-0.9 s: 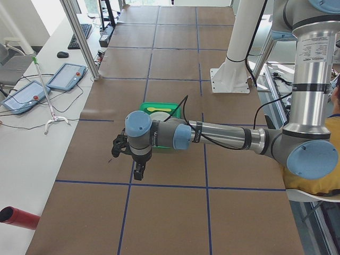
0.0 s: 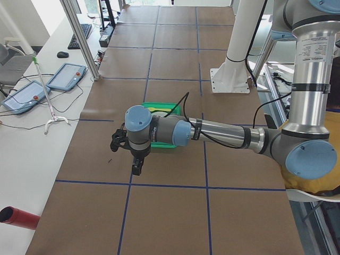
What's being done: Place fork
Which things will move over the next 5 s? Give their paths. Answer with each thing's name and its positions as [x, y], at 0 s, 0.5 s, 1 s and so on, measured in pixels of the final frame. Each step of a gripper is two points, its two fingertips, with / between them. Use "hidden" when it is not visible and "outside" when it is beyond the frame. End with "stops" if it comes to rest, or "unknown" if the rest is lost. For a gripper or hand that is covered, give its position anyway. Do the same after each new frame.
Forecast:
black robot gripper: [136, 175]/[138, 171] [140, 162]/[141, 158] [144, 149]/[145, 146] [147, 137]/[148, 135] [151, 135]/[151, 133] [154, 133]/[154, 130] [156, 131]/[156, 129] [156, 131]/[157, 128] [155, 129]/[156, 127] [154, 127]/[154, 125] [154, 131]/[154, 129]

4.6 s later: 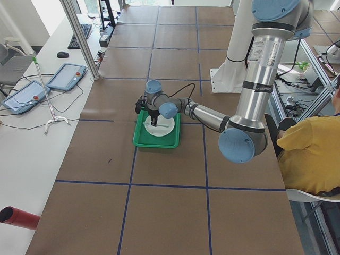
pale plastic fork: [157, 125] [157, 131] [157, 138] [157, 140] [157, 141] stops
black robot gripper: [154, 126]/[154, 124] [154, 132]/[154, 131] [154, 139]/[155, 137] [154, 141]/[155, 140] [154, 142]/[154, 140] [153, 143]/[153, 141] [151, 144]/[152, 142] [147, 138]/[148, 135] [135, 147]/[137, 144] [127, 157]/[129, 153] [126, 166]/[128, 162]

